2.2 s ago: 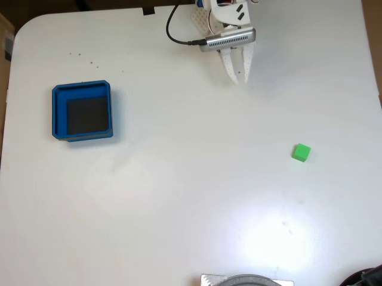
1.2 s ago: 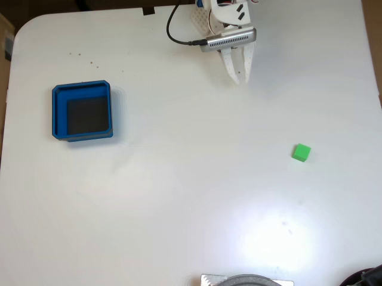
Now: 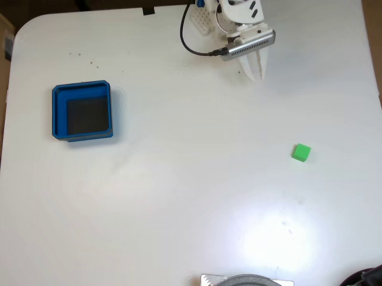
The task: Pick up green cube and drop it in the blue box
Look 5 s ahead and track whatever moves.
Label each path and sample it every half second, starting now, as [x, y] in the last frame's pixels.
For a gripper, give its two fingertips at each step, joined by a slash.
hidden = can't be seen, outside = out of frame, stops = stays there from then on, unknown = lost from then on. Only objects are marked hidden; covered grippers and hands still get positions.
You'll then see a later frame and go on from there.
white robot gripper: [254, 80]/[263, 78] [267, 86]/[276, 83] [285, 99]/[293, 95] [300, 113]/[308, 109] [302, 133]/[310, 130] [302, 145]/[311, 140] [305, 145]/[312, 139] stops

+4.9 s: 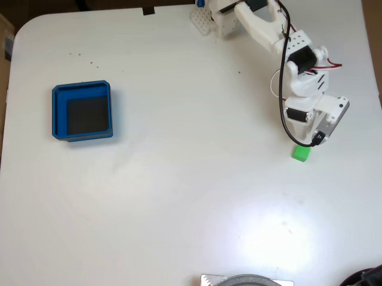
white robot gripper: [307, 145]/[313, 138] [308, 145]/[313, 138] [308, 145]/[314, 137] [302, 147]/[314, 137] [295, 148]/[315, 137] [298, 149]/[315, 137] [299, 155]/[313, 141] [298, 159]/[310, 145] [296, 161]/[308, 147] stops

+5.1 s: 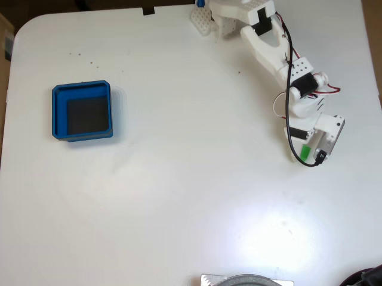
green cube: [301, 153] [302, 153] [304, 151] [308, 150] [318, 145] [323, 136] [271, 129] [156, 125] [94, 96] [78, 80] [67, 70]
white robot gripper: [295, 161]/[308, 147] [297, 160]/[308, 147] [299, 157]/[308, 147] [303, 156]/[312, 146] [312, 150]/[324, 140] [314, 139]/[330, 130] [261, 131]/[280, 126] [147, 121]/[167, 127] [87, 89]/[103, 101] [72, 74]/[86, 86] [62, 64]/[74, 77]

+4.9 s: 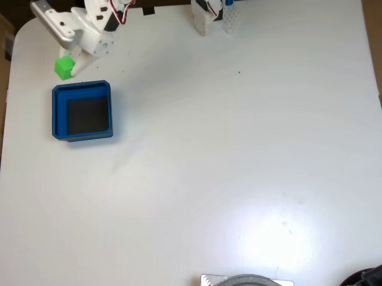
green cube: [65, 68] [73, 80] [81, 93] [85, 98] [87, 99] [88, 102] [91, 107] [94, 111] stops
white robot gripper: [60, 61]/[72, 74] [68, 74]/[80, 87] [76, 87]/[87, 99] [81, 93]/[92, 104] [81, 93]/[93, 104] [78, 89]/[89, 101] [73, 83]/[84, 95] [68, 77]/[79, 90] [82, 49]/[94, 61] [98, 32]/[110, 42] [118, 32]/[129, 41]

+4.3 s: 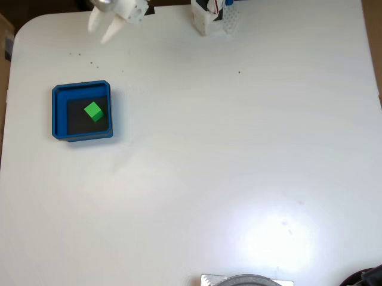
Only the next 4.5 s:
white robot gripper: [91, 32]/[103, 43] [110, 32]/[122, 42] [129, 31]/[141, 41] [137, 36]/[149, 46] [137, 47]/[148, 56] [158, 66]/[172, 74] [195, 76]/[210, 78] [231, 86]/[247, 83] [238, 84]/[248, 83] [239, 84]/[248, 83]

